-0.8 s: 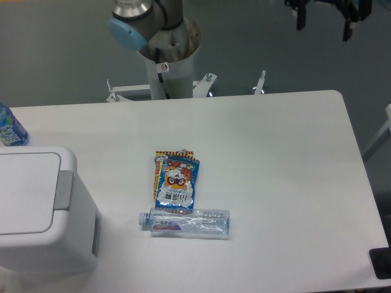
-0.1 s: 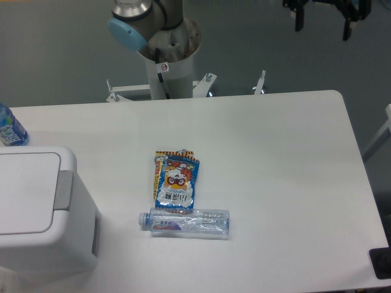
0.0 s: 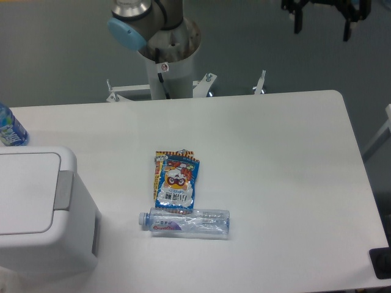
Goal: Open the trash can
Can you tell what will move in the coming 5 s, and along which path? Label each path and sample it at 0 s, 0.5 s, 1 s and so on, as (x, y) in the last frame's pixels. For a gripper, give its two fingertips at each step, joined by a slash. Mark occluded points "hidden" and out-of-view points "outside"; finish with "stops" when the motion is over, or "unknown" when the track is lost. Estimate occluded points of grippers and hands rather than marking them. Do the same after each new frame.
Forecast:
gripper: (337, 48)/(291, 41) (305, 83)/(256, 83) (256, 125)/(205, 126) (200, 158)/(150, 157) (159, 187)/(108, 186) (132, 199)/(79, 199) (113, 204)/(61, 203) (113, 206)/(62, 204) (112, 207)/(61, 206) (112, 208)/(61, 207) (118, 210)/(68, 210)

